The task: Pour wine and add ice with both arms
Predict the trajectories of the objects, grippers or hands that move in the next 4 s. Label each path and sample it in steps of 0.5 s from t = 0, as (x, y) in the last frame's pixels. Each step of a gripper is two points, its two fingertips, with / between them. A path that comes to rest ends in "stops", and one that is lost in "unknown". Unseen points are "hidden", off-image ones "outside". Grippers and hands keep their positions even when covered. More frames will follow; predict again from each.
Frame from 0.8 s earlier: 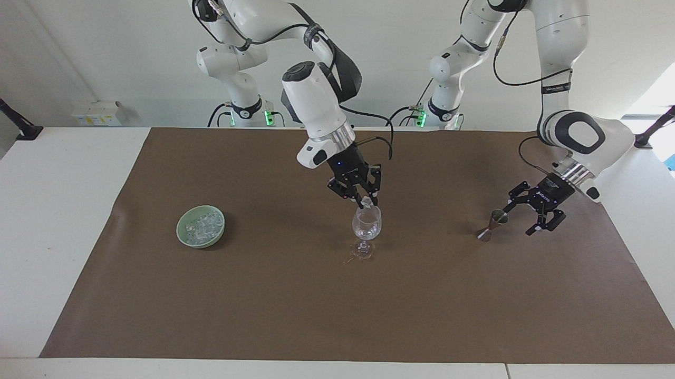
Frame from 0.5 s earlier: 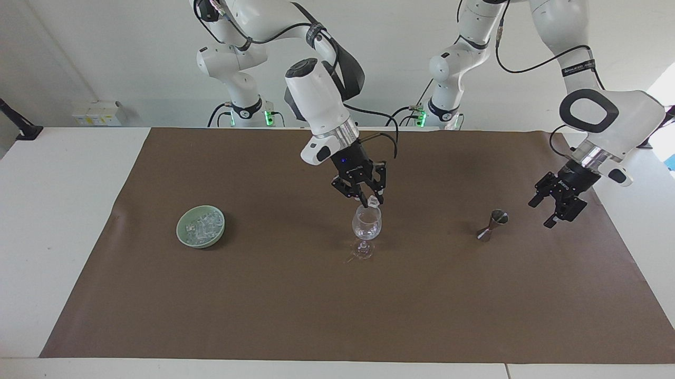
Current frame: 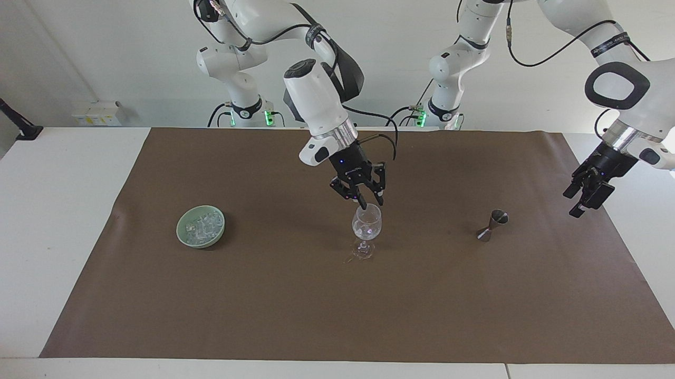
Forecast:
robot's left gripper: (576, 214)/(569, 197) (559, 207)/(566, 193) (547, 173)/(572, 166) (528, 152)/(564, 151) (520, 144)/(556, 144) (514, 139)/(550, 139) stops
robot's right gripper: (364, 208)/(380, 204) (349, 211)/(372, 206) (277, 203)/(309, 199) (220, 160)/(256, 159) (204, 129)/(241, 129) (171, 113)/(212, 115) (168, 124)/(208, 126) stops

